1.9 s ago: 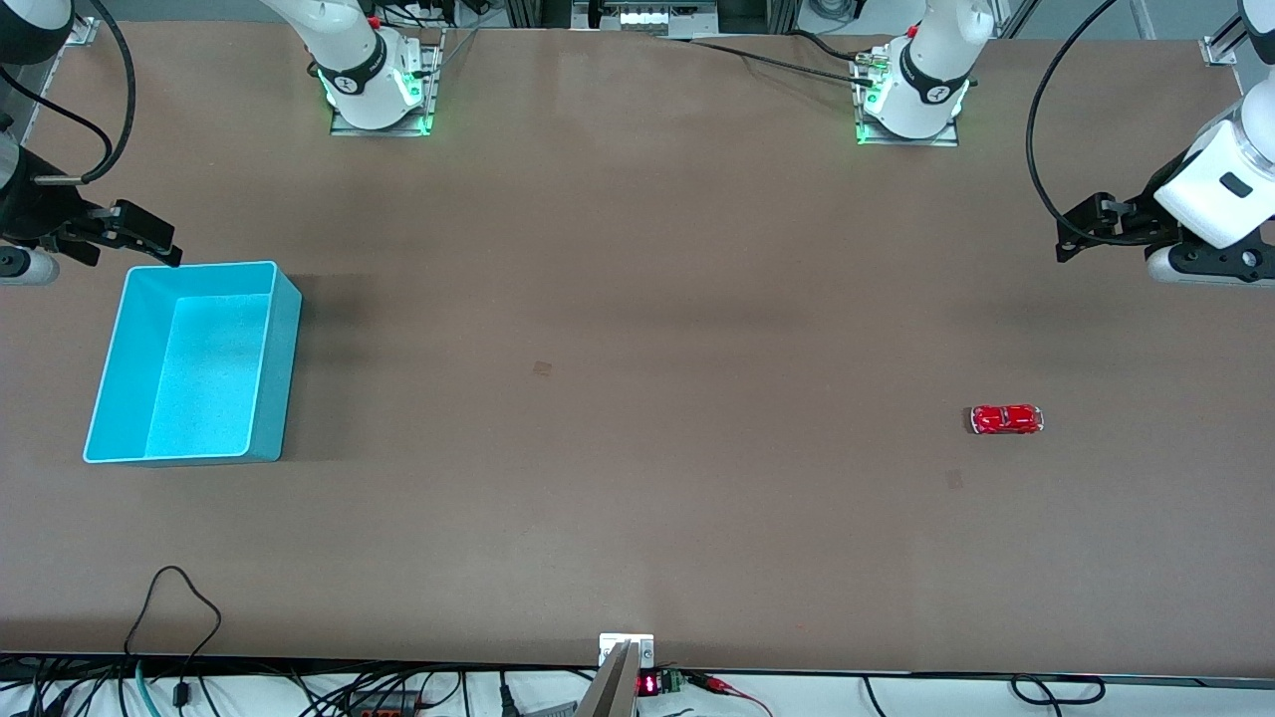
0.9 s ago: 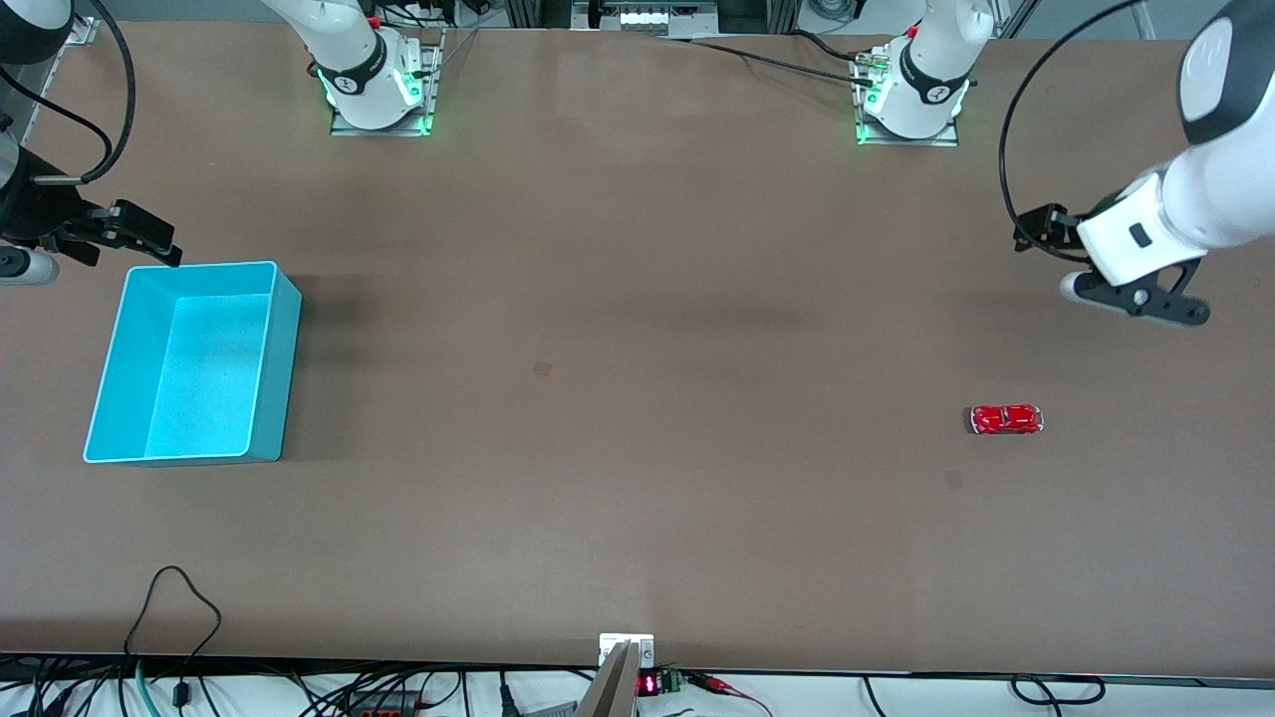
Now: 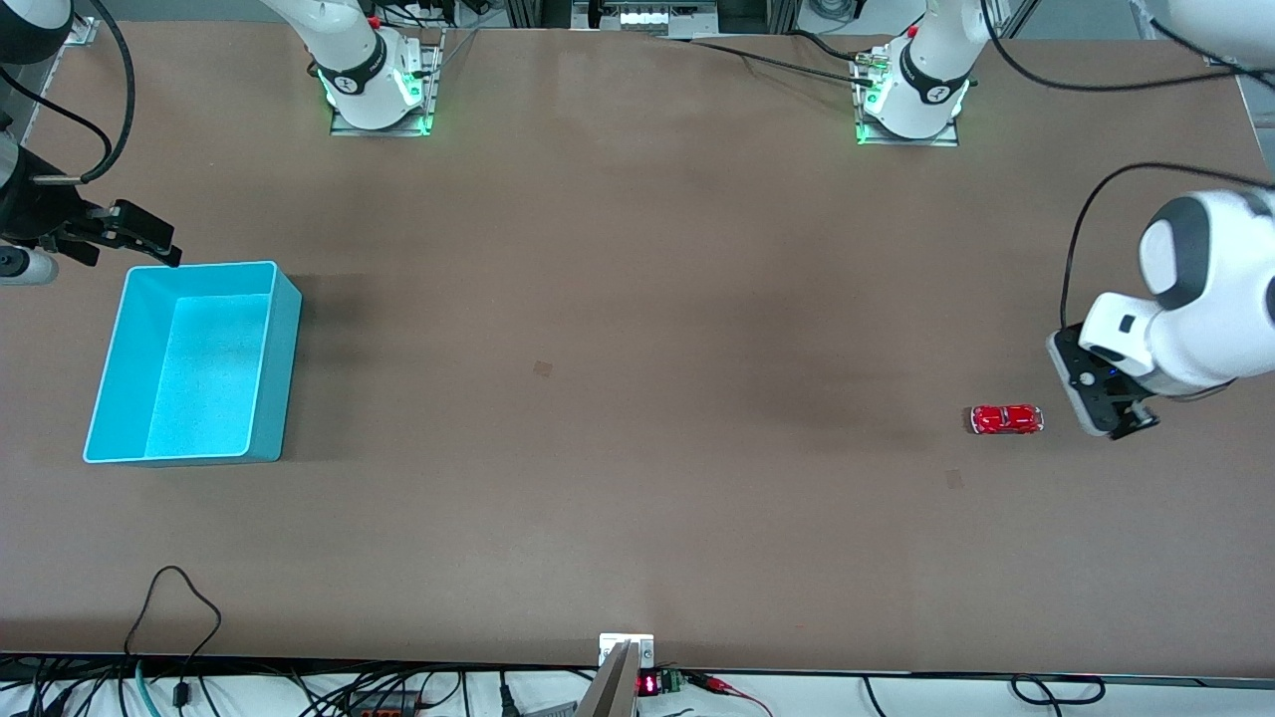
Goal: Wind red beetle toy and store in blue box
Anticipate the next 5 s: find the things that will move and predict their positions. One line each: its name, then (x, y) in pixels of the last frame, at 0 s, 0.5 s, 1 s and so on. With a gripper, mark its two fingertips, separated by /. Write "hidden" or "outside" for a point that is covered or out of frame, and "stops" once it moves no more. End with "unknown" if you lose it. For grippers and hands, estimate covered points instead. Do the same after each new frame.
red beetle toy car: (1006, 420) (1006, 420) (1006, 420) (1006, 420) (1006, 420) (1022, 419) (1064, 418) (1029, 415) (927, 409) (814, 403) (615, 388)
robot's left gripper: (1058, 358)/(1086, 417) (1021, 380)/(1034, 435) (1015, 380)/(1025, 431) (1009, 398)/(1015, 428) (1009, 405)/(1013, 426) (1017, 405)/(1020, 426) (1084, 407)/(1087, 428) (1088, 406)/(1092, 433) (1110, 393)/(1121, 448) (1093, 349)/(1119, 406) (1084, 308)/(1122, 363)

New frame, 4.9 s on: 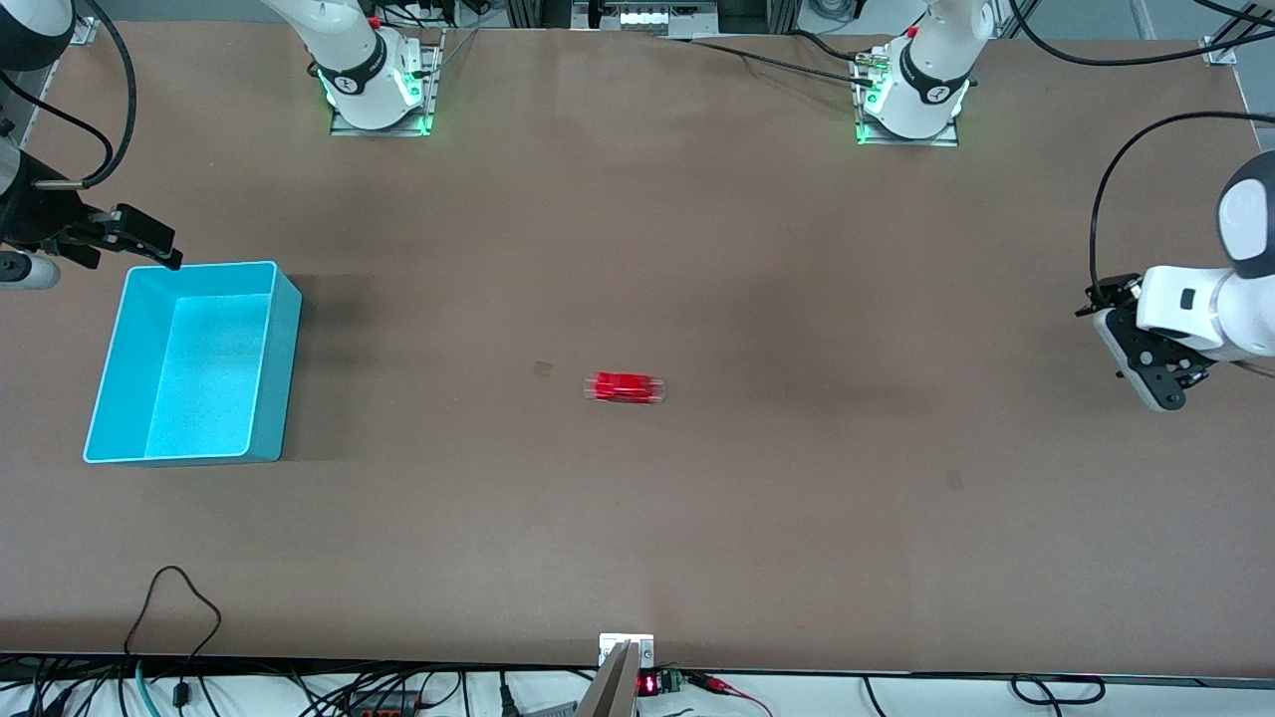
red beetle toy car: (626, 388) (522, 380) (419, 372) (329, 364) stops
robot's left gripper: (1083, 312)/(1120, 367) (1063, 287)/(1114, 336) (1078, 242)/(1149, 281) (1083, 216)/(1166, 241) (1105, 232)/(1193, 236) (1079, 219)/(1166, 224) (1085, 225)/(1170, 228) (1062, 226)/(1142, 232) stops
robot's right gripper: (100, 261)/(175, 263) (101, 262)/(175, 263) (101, 262)/(175, 264) (100, 262)/(174, 264) (130, 278)/(202, 278) (194, 307)/(263, 300) (247, 337)/(310, 316) (290, 375)/(328, 329) (318, 384)/(335, 334) (323, 382)/(336, 332) (332, 376)/(339, 346)

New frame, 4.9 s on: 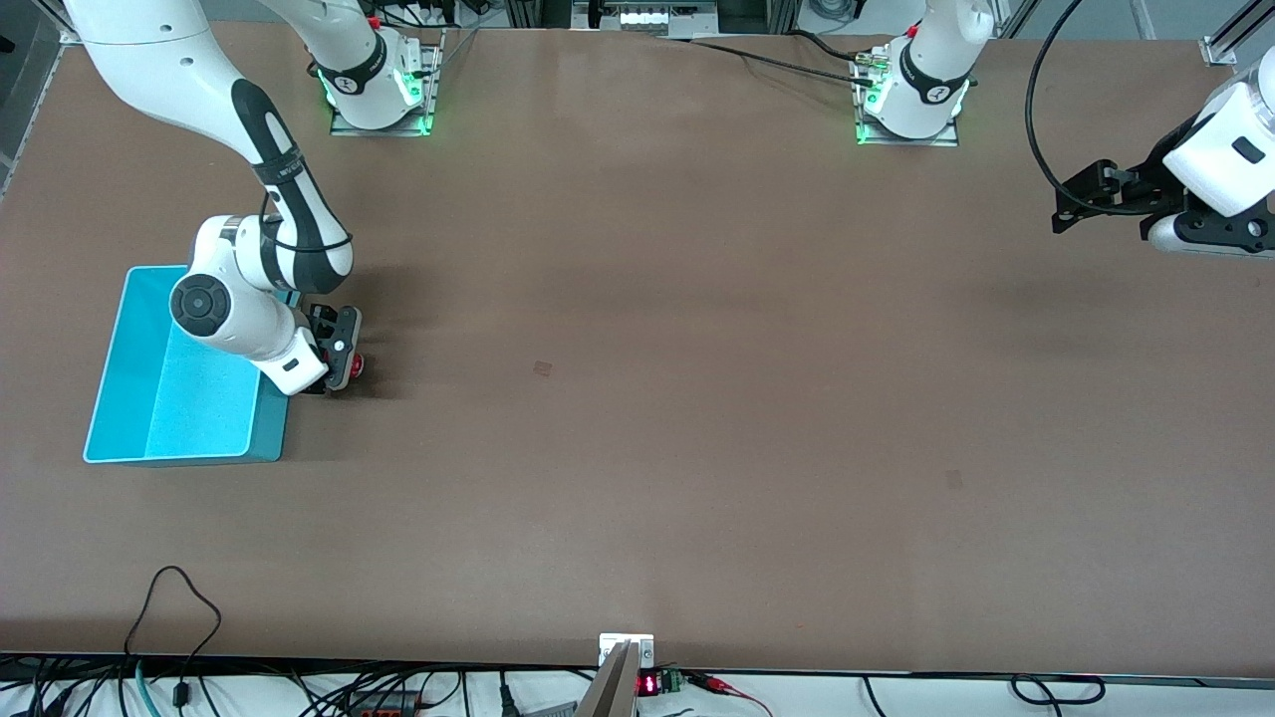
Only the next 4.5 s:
red beetle toy car: (329, 364) (327, 380) (302, 394) (240, 389) (195, 366) (200, 347) (210, 356) stops
robot's right gripper: (331, 379)/(340, 340) (330, 384)/(336, 358) (308, 409)/(327, 384) (219, 402)/(249, 390) (166, 371)/(195, 367) (195, 355)/(219, 356) (202, 370)/(231, 372) (178, 372)/(229, 377) (131, 339)/(195, 340) (72, 298)/(142, 307)

